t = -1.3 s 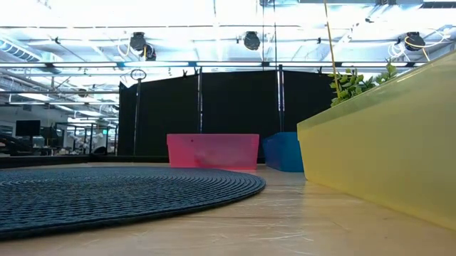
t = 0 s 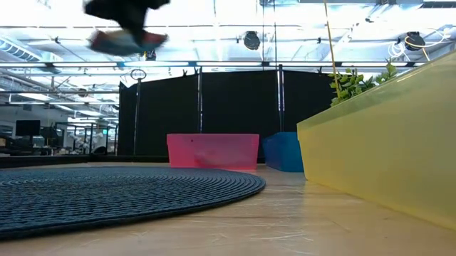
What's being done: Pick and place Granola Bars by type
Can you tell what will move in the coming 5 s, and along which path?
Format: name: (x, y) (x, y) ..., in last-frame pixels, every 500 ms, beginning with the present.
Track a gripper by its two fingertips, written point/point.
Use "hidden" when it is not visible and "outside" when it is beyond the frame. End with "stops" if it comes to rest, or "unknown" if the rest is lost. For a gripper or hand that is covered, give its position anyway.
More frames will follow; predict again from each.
red and white wrapped granola bar: (128, 42) (180, 87) (212, 126) (214, 140) hidden hidden hidden hidden hidden hidden hidden
robot's left gripper: (130, 48)/(130, 47) (189, 94)/(189, 94) (215, 127)/(215, 127) (217, 139)/(220, 140) (214, 64)/(218, 56) outside outside outside outside outside outside

